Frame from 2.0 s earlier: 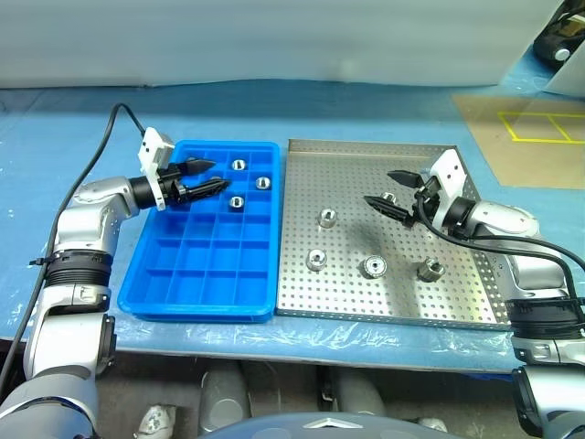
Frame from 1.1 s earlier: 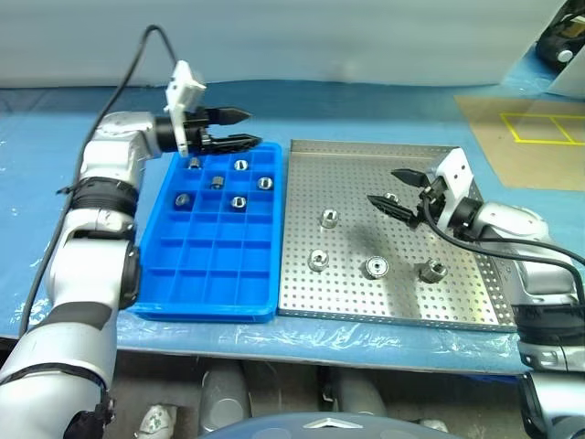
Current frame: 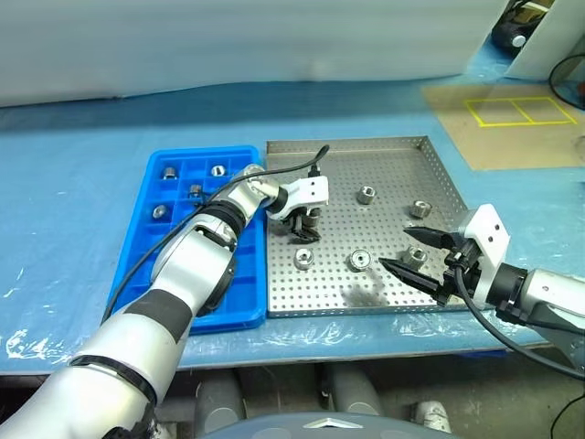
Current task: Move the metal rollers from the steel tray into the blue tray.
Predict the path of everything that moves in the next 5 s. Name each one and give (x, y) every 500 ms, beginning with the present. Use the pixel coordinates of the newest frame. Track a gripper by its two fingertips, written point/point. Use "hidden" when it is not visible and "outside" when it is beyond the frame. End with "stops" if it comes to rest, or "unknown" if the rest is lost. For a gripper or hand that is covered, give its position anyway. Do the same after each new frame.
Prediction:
metal roller: (311, 217) (307, 215) (304, 214) (286, 149) (188, 191) (173, 232) (179, 246) hidden hidden hidden hidden
metal roller: (303, 259) (301, 259) (300, 259) (296, 260) (324, 265) (330, 262) (328, 262) (323, 260) (313, 259) (306, 258) (303, 259)
metal roller: (359, 260) (357, 259) (355, 259) (353, 258) (384, 272) (390, 273) (388, 272) (381, 268) (369, 263) (362, 260) (358, 260)
metal roller: (414, 257) (412, 255) (410, 254) (407, 252) (441, 276) (445, 280) (444, 279) (437, 273) (424, 263) (417, 258) (413, 256)
left gripper: (318, 218)/(321, 238) (317, 215)/(320, 234) (315, 210)/(317, 227) (303, 145)/(305, 162) (205, 184)/(208, 201) (186, 213)/(191, 232) (184, 202)/(193, 227) (226, 191)/(230, 217) (292, 213)/(287, 240) (317, 242)/(305, 270) (319, 256)/(305, 281)
right gripper: (403, 230)/(378, 259) (405, 225)/(379, 254) (404, 218)/(378, 247) (374, 209)/(354, 239) (316, 186)/(307, 220) (300, 189)/(296, 224) (307, 191)/(301, 226) (333, 199)/(321, 232) (371, 212)/(353, 244) (387, 217)/(366, 248) (389, 214)/(366, 244)

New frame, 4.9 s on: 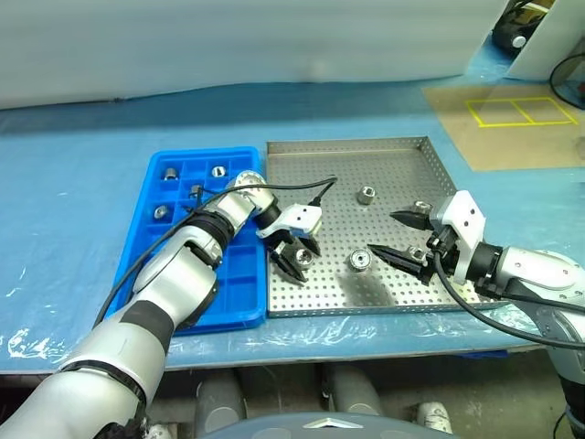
metal roller: hidden hidden hidden (163, 262) (176, 253) (175, 253) (173, 255) (156, 266) (139, 277) (129, 289) (123, 296)
metal roller: (303, 259) (301, 259) (315, 212) (243, 191) (202, 214) (213, 223) (209, 226) (191, 233) (174, 241) (163, 249) (157, 255)
metal roller: (359, 260) (356, 259) (358, 259) (368, 265) (384, 270) (382, 269) (382, 270) (366, 263) (349, 256) (342, 249) (331, 227)
metal roller: (420, 209) (417, 207) hidden hidden hidden hidden hidden hidden (405, 201) (394, 197) (387, 195)
metal roller: (366, 195) (362, 194) (363, 194) hidden hidden hidden hidden hidden (353, 190) (342, 188) (338, 188)
metal roller: (414, 256) (411, 255) hidden (428, 269) (441, 275) (439, 274) (438, 274) (420, 262) (402, 250) (392, 245) (386, 242)
left gripper: (321, 255)/(305, 282) (315, 259)/(305, 277) (330, 209)/(327, 227) (255, 185)/(257, 200) (210, 205)/(215, 220) (221, 194)/(230, 218) (254, 146)/(261, 173) (304, 193)/(307, 222) (355, 239)/(353, 270) (356, 242)/(353, 269) (346, 225)/(345, 243)
right gripper: (389, 214)/(367, 244) (389, 213)/(366, 243) (376, 210)/(356, 241) (340, 194)/(326, 226) (317, 191)/(308, 226) (324, 197)/(314, 231) (339, 199)/(327, 234) (377, 206)/(356, 240) (416, 214)/(385, 247) (425, 212)/(392, 243) (414, 206)/(383, 238)

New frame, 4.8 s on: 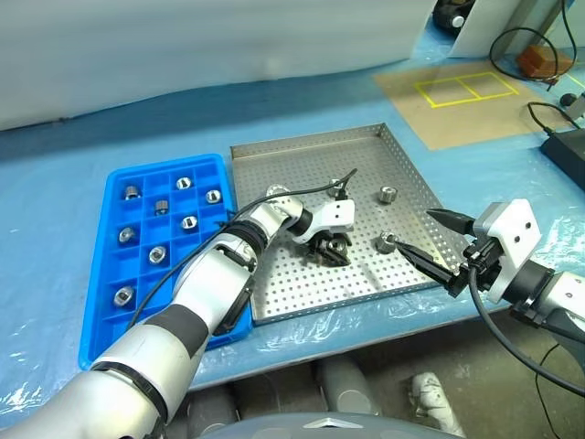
metal roller: (123, 296) hidden hidden (175, 257) (173, 255) (172, 255) hidden hidden hidden hidden hidden
metal roller: (157, 255) hidden hidden (211, 227) (209, 225) (206, 226) (203, 227) (201, 227) (196, 228) stops
metal roller: (337, 246) (319, 189) (275, 158) (210, 199) (182, 262) (174, 278) (178, 284) (181, 291) (180, 295) stops
metal roller: (387, 195) hidden hidden hidden hidden hidden hidden hidden (431, 212) stops
metal roller: (335, 187) (342, 189) (346, 189) hidden (394, 202) (392, 201) (388, 200) (383, 199) (377, 197) stops
metal roller: (386, 242) hidden hidden (441, 275) (437, 273) (435, 272) (432, 269) (429, 266) (423, 262) stops
left gripper: (352, 244)/(350, 263) (334, 186)/(335, 203) (290, 153)/(294, 168) (227, 192)/(231, 208) (201, 254)/(204, 273) (201, 262)/(205, 279) (246, 227)/(249, 248) (290, 192)/(292, 217) (321, 178)/(322, 206) (315, 183)/(316, 210) (311, 185)/(312, 213)
right gripper: (426, 210)/(393, 241) (389, 198)/(363, 231) (347, 188)/(329, 223) (312, 188)/(302, 224) (304, 192)/(297, 229) (311, 193)/(302, 228) (350, 184)/(334, 215) (388, 175)/(365, 202) (429, 174)/(399, 195) (433, 187)/(404, 203) (433, 198)/(409, 209)

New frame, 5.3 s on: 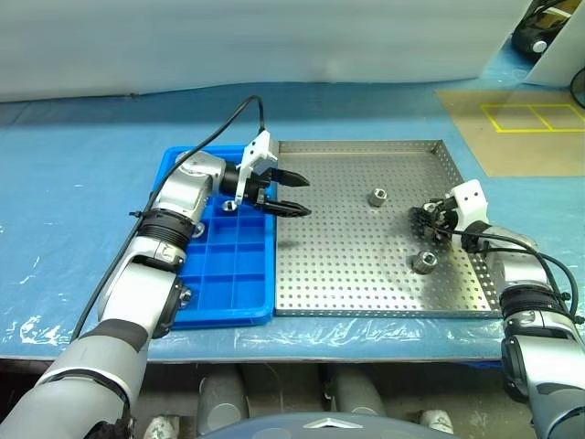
metal roller: hidden hidden (164, 262) (170, 257) (176, 252) (178, 250) (174, 252) (165, 257) stops
metal roller: (197, 229) (193, 232) (199, 230) (206, 227) (212, 224) (215, 222) (210, 223) (201, 226) stops
metal roller: (180, 295) (176, 300) (181, 298) (186, 293) (191, 288) (193, 286) (189, 288) (183, 292) stops
metal roller: (430, 210) (421, 202) (342, 176) (298, 189) (276, 217) (268, 228) (265, 229) (257, 229) stops
metal roller: (378, 197) (375, 196) hidden hidden (400, 205) (400, 205) hidden (383, 198) (383, 197) (382, 197) (348, 208)
metal roller: (424, 262) (422, 262) (428, 269) hidden (446, 277) (446, 277) hidden (428, 265) (428, 265) (428, 265) hidden
left gripper: (311, 184)/(312, 212) (297, 166)/(300, 194) (232, 166)/(239, 190) (206, 180)/(215, 205) (201, 191)/(210, 217) (214, 175)/(223, 200) (241, 150)/(248, 175) (264, 161)/(270, 186) (265, 167)/(269, 193) (264, 168)/(268, 194) (250, 184)/(254, 211)
right gripper: (429, 200)/(411, 209) (419, 193)/(402, 201) (333, 166)/(322, 181) (289, 175)/(281, 195) (269, 196)/(263, 221) (282, 185)/(274, 210) (330, 163)/(315, 184) (373, 178)/(353, 194) (383, 188)/(365, 201) (380, 188)/(364, 200) (341, 201)/(331, 215)

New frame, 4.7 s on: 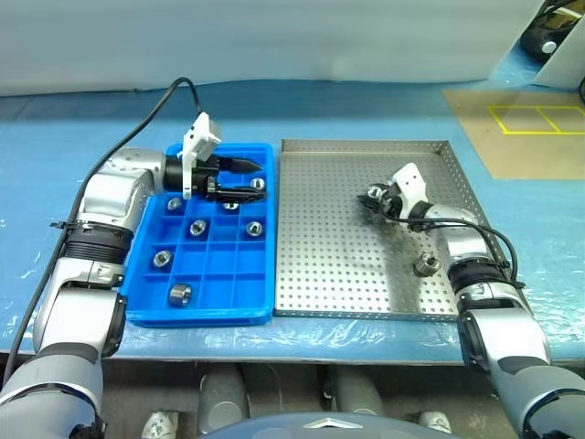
metal roller: (162, 259) (167, 255) (172, 252) (177, 250) (180, 247) (177, 250) hidden hidden hidden hidden hidden
metal roller: (197, 228) (203, 225) (209, 223) (213, 222) (216, 220) (213, 222) (197, 227) hidden (190, 232) stops
metal roller: (180, 294) (184, 291) (188, 288) (191, 285) (195, 284) (193, 286) (181, 293) hidden (176, 300) stops
metal roller: (254, 229) (259, 228) (263, 227) (267, 227) (269, 227) (265, 228) (251, 230) (245, 233) stops
metal roller: (375, 193) (331, 218) (287, 243) (266, 261) (262, 277) (258, 288) (246, 292) (242, 296) stops
metal roller: (426, 264) hidden hidden hidden hidden (438, 273) (422, 264) (417, 259) (418, 258) (420, 252) (394, 225)
left gripper: (262, 168)/(266, 194) (243, 195)/(247, 222) (223, 222)/(227, 251) (211, 225)/(218, 257) (215, 202)/(223, 232) (253, 170)/(258, 198) (310, 172)/(310, 199) (327, 184)/(324, 212) (319, 186)/(317, 214) (311, 176)/(313, 202) (292, 158)/(297, 183)
right gripper: (371, 186)/(356, 197) (322, 212)/(315, 228) (272, 237)/(273, 258) (248, 254)/(253, 280) (260, 236)/(262, 271) (331, 204)/(321, 238) (418, 211)/(392, 238) (432, 234)/(403, 253) (430, 245)/(405, 261) (424, 241)/(406, 256) (391, 215)/(378, 230)

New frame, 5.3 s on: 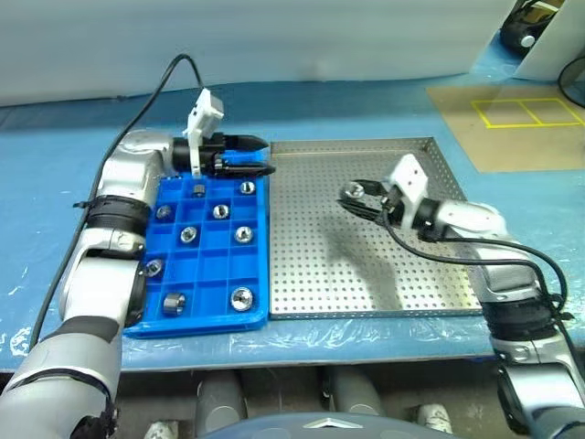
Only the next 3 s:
metal roller: (153, 268) (171, 256) (188, 242) (193, 240) (193, 240) (188, 242) (168, 253)
metal roller: (188, 235) (207, 226) (224, 218) (229, 217) (229, 216) (224, 218) (204, 224)
metal roller: (174, 304) (188, 293) (202, 279) (207, 276) (207, 276) (202, 279) (186, 288)
metal roller: (243, 235) (261, 230) hidden hidden (279, 227) (275, 227) (257, 229)
metal roller: (241, 299) (254, 295) (265, 288) (272, 281) (272, 280) (268, 282) (252, 284)
metal roller: (353, 192) (262, 218) (232, 250) (241, 238) (244, 253) (245, 256) (224, 261)
left gripper: (270, 145)/(276, 169) (214, 183)/(222, 208) (182, 211)/(199, 237) (186, 199)/(201, 226) (194, 190)/(207, 216) (217, 164)/(228, 189) (249, 178)/(255, 201)
right gripper: (349, 181)/(336, 200) (255, 209)/(251, 233) (226, 241)/(225, 265) (234, 229)/(237, 252) (240, 217)/(240, 252) (314, 164)/(306, 198) (375, 169)/(356, 198)

